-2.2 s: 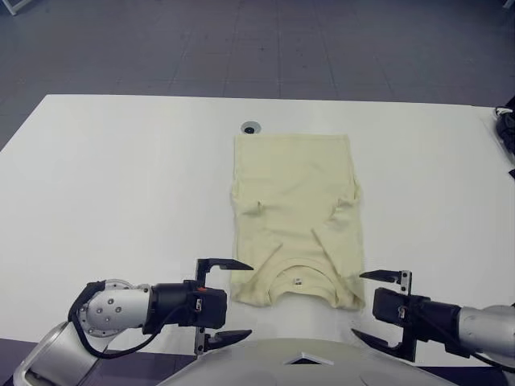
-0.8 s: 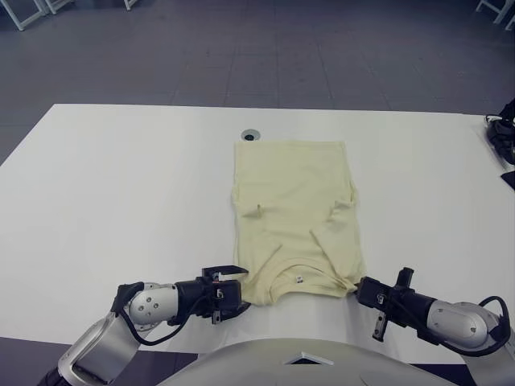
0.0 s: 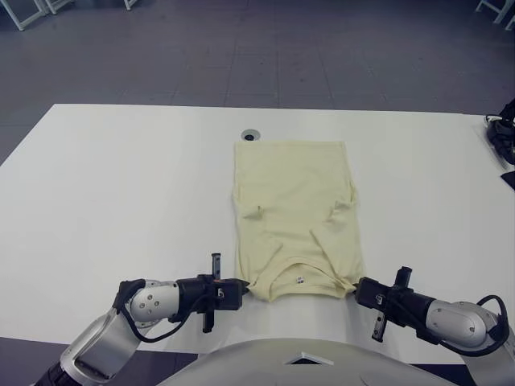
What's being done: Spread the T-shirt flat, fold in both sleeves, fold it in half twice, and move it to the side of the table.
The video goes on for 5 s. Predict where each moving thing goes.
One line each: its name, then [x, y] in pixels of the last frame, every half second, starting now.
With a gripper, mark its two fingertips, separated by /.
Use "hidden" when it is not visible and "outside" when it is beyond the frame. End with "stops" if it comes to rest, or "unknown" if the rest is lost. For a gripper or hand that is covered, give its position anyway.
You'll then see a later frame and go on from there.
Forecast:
pale yellow T-shirt: [298, 219] [301, 232] [293, 241] [288, 233] [287, 220] [287, 216] [287, 214] [288, 213] [289, 211] [291, 209] [293, 207]
left gripper: [250, 283]/[250, 289] [236, 273]/[235, 279] [217, 276]/[217, 284] [213, 231]/[215, 239] [223, 182]/[227, 187] [232, 170]/[235, 175] [238, 159]/[243, 168] [233, 146]/[246, 165] [221, 138]/[246, 169] [241, 158]/[261, 195] [268, 186]/[280, 226]
right gripper: [352, 285]/[352, 292] [358, 312]/[358, 321] [377, 301]/[380, 310] [366, 239]/[365, 249] [347, 197]/[343, 205] [347, 195]/[341, 202] [346, 194]/[340, 201] [345, 181]/[336, 190] [347, 161]/[332, 175] [350, 152]/[335, 175] [354, 147]/[339, 179]

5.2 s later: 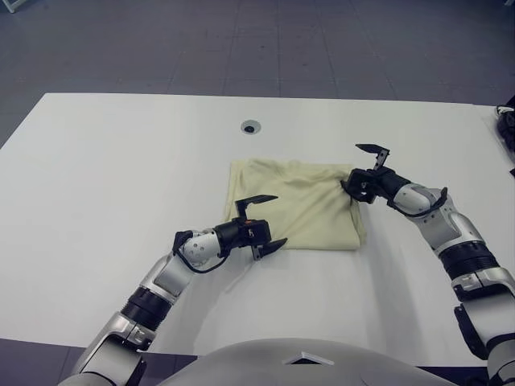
pale yellow T-shirt: [294, 206] [284, 225] [274, 244] [279, 252] [289, 250] [294, 253] stops
left gripper: [278, 197]/[288, 238] [245, 170]/[262, 211] [211, 142]/[237, 183] [212, 174]/[228, 211] [238, 166]/[253, 203] [243, 160]/[260, 200] [242, 186]/[254, 230] [240, 204]/[250, 252] [237, 198]/[249, 246] stops
right gripper: [355, 145]/[340, 181] [333, 188]/[331, 230] [311, 232]/[322, 278] [286, 215]/[285, 269] [317, 174]/[303, 221] [325, 227]/[327, 281] [326, 247]/[334, 300] [326, 264]/[338, 316] [324, 264]/[337, 318] [322, 264]/[335, 311] [323, 275]/[332, 302]

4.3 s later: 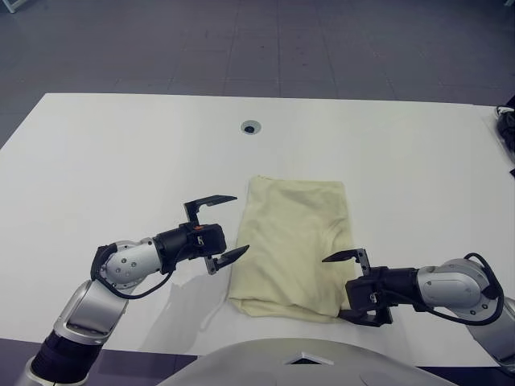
left gripper: [237, 198]/[249, 245] [237, 197]/[249, 244] [237, 195]/[248, 241] [236, 195]/[248, 241] [248, 212]/[256, 263] [259, 230]/[265, 285] [266, 244]/[268, 302] [262, 254]/[262, 307] [261, 253]/[261, 304] [260, 255]/[258, 306] [258, 259]/[255, 310]
right gripper: [322, 261]/[336, 315] [323, 270]/[333, 306] [325, 285]/[332, 294] [327, 294]/[333, 298] [333, 289]/[339, 295] [338, 285]/[344, 291] stops

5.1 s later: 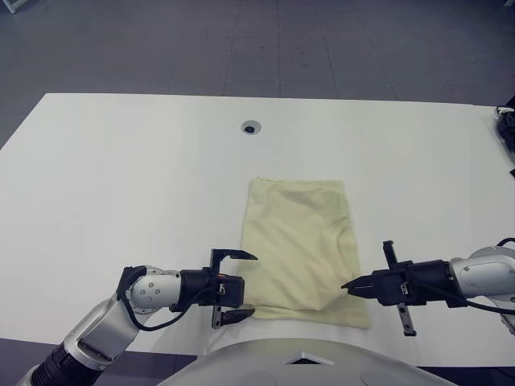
pale yellow T-shirt: [300, 253] [305, 257] [307, 259] [307, 261] [307, 261] [306, 261] [305, 261] [305, 258] stops
left gripper: [258, 258]/[255, 310] [255, 257]/[253, 308] [253, 257]/[251, 307] [253, 257]/[251, 307] [252, 249]/[253, 299] [251, 236]/[255, 285] [249, 222]/[258, 272] [250, 220]/[259, 268] [253, 226]/[259, 271] [253, 227]/[262, 272] [242, 239]/[245, 292]
right gripper: [340, 287]/[347, 292] [353, 300]/[359, 304] [359, 311]/[365, 316] [353, 317]/[359, 326] [347, 293]/[350, 308] [342, 247]/[340, 273] [336, 202]/[329, 238] [336, 179]/[327, 219] [340, 171]/[331, 211] [331, 172]/[321, 213] [338, 236]/[340, 289]

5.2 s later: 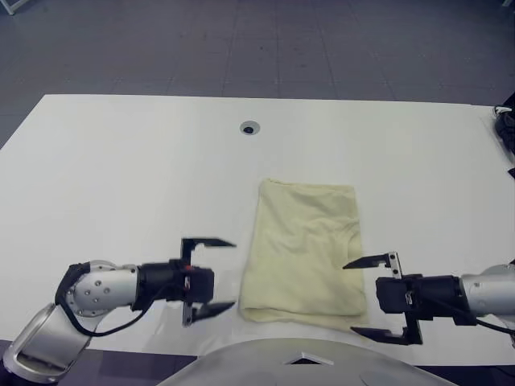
pale yellow T-shirt: [307, 256] [307, 256] [306, 255] [306, 254] [306, 253] [305, 251] [293, 248] [289, 273] [288, 262] [285, 260] [281, 263]
left gripper: [237, 245]/[236, 302] [248, 274]/[238, 328] [257, 275]/[248, 327] [261, 279]/[253, 324] [259, 288]/[253, 315] [255, 295]/[252, 306] [242, 298]/[242, 305] [233, 316]/[236, 325] [226, 277]/[230, 285] [220, 276]/[223, 285] [213, 289]/[217, 299]
right gripper: [342, 268]/[350, 327] [347, 290]/[356, 340] [347, 299]/[354, 328] [350, 303]/[353, 316] [349, 303]/[352, 313] [348, 302]/[350, 311] [348, 286]/[351, 294] [357, 297]/[361, 307] [355, 261]/[356, 272] [351, 258]/[352, 269] [348, 268]/[350, 278]

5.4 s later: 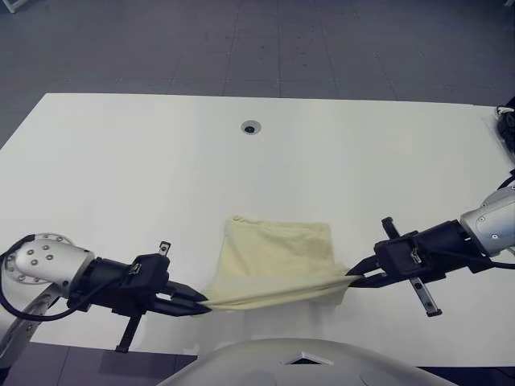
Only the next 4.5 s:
pale yellow T-shirt: [278, 266] [279, 262] [281, 258] [277, 251] [266, 240] stops
left gripper: [208, 299]/[212, 310] [217, 273]/[222, 281] [226, 246]/[233, 253] [229, 223]/[236, 229] [221, 207]/[227, 210] [229, 205]/[233, 209] [212, 183]/[230, 195] [194, 171]/[224, 191] [168, 130]/[205, 150] [184, 166]/[210, 204]
right gripper: [345, 275]/[348, 285] [334, 252]/[336, 264] [323, 228]/[323, 242] [319, 206]/[316, 227] [325, 187]/[314, 224] [315, 162]/[294, 198] [290, 180]/[274, 218] [290, 185]/[274, 223] [293, 175]/[272, 211] [260, 166]/[239, 201]

